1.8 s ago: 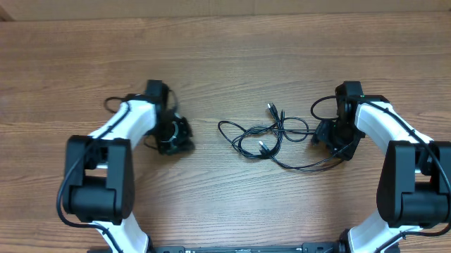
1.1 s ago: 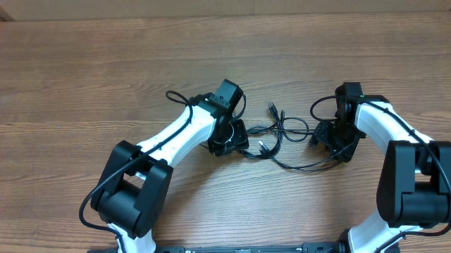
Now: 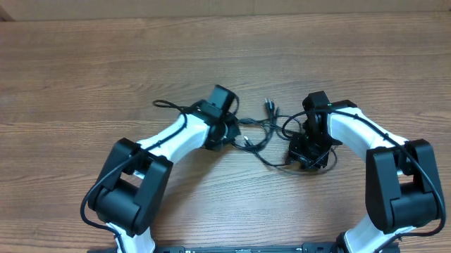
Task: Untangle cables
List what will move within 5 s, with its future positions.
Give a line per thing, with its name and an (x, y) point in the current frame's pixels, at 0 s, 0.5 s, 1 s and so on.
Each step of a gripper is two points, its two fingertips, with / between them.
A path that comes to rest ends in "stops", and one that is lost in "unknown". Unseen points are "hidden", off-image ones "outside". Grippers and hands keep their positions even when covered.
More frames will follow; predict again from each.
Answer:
tangled black cables: (266, 138) (236, 129) (241, 131) (249, 134) (247, 123) (245, 112) (246, 107) (246, 106) (247, 105) (247, 105) (243, 109)
robot's left gripper: (228, 136)/(228, 136) (179, 123)/(179, 123) (187, 122)/(187, 122) (202, 125)/(202, 125) (210, 97)/(211, 97) (209, 99)/(209, 99) (211, 86)/(211, 86) (218, 82)/(218, 81) (219, 80)/(220, 80) (222, 74)/(222, 74) (220, 72)/(220, 72)
robot's right gripper: (289, 164)/(301, 169) (289, 164)/(301, 168) (287, 161)/(299, 165) (272, 155)/(282, 158) (279, 139)/(290, 141) (293, 103)/(303, 108) (282, 107)/(286, 119) (255, 108)/(259, 122) (241, 107)/(246, 122) (235, 107)/(239, 119) (247, 144)/(254, 150)

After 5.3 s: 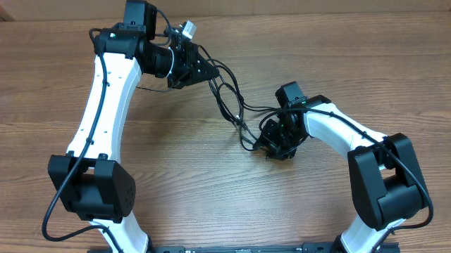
tangled black cables: (241, 111) (230, 122) (227, 129) (227, 129) (229, 130) (230, 131) (238, 131) (251, 131) (250, 135) stops
robot's left gripper: (217, 73)/(217, 73) (189, 95)/(191, 94) (167, 116)/(191, 109) (177, 134)/(193, 130) (182, 152)/(196, 143) (189, 146)/(190, 146) (199, 136)/(199, 136) (205, 129)/(205, 129) (208, 132)/(208, 131) (208, 133)/(208, 133) (203, 135)/(213, 130)
robot's right gripper: (255, 149)/(267, 156) (269, 153)/(291, 163) (270, 153)/(292, 162) (271, 148)/(290, 156) (271, 146)/(289, 154) (270, 145)/(289, 153) (267, 141)/(288, 146) (247, 130)/(273, 137) (281, 134)/(314, 139) (277, 126)/(309, 136) (268, 124)/(299, 135)

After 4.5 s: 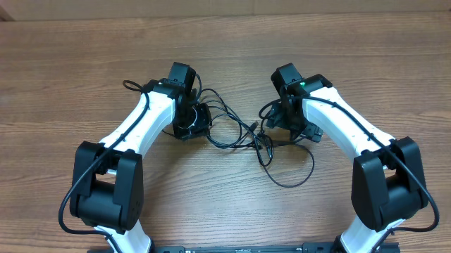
robot's left gripper: (208, 133)/(208, 133) (203, 135)/(213, 130) (194, 139)/(223, 126) stops
robot's right gripper: (277, 126)/(309, 136) (268, 124)/(299, 135) (263, 113)/(293, 124) stops

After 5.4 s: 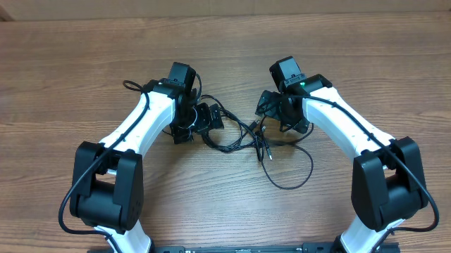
tangled black cables: (254, 139) (254, 139) (254, 139) (254, 139) (254, 139) (253, 140) (252, 137) (248, 138) (246, 141) (245, 145) (245, 145)
robot's left gripper: (194, 139)/(223, 126) (192, 120)/(212, 113) (190, 132)/(202, 128) (197, 133)/(209, 128) (198, 132)/(210, 127) (204, 131)/(204, 131) (209, 112)/(209, 112) (197, 101)/(197, 101) (194, 131)/(205, 127) (200, 145)/(214, 140) (206, 156)/(219, 150)
robot's right gripper: (262, 113)/(292, 124) (265, 117)/(267, 118) (240, 129)/(251, 132) (239, 132)/(247, 135) (241, 133)/(245, 134) (242, 133)/(244, 134) (245, 131)/(245, 131) (250, 133)/(250, 133) (231, 134)/(231, 134) (230, 137)/(230, 137) (234, 135)/(234, 135)

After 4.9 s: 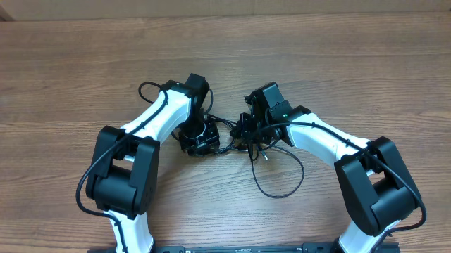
robot's left gripper: (205, 156)/(218, 151) (209, 152)/(220, 145) (216, 153)/(225, 146) (219, 150)/(219, 150) (209, 137)/(209, 137) (193, 128)/(193, 128) (180, 142)/(186, 137) (198, 147)/(210, 140) (211, 154)/(222, 147) (211, 156)/(219, 151) (207, 158)/(214, 154)

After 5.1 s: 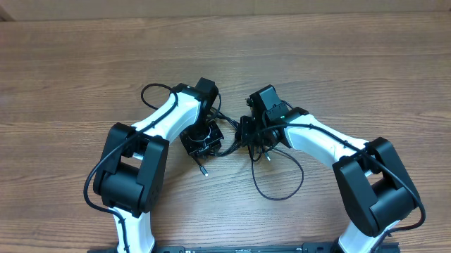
robot's left gripper: (206, 159)/(215, 154) (221, 146)/(227, 141) (221, 146)/(226, 140) (223, 143)/(228, 137) (222, 143)/(227, 137) (221, 142)/(226, 136) (224, 142)/(227, 138) (223, 140)/(223, 140) (213, 131)/(213, 131) (201, 129)/(201, 129) (186, 138)/(186, 138)

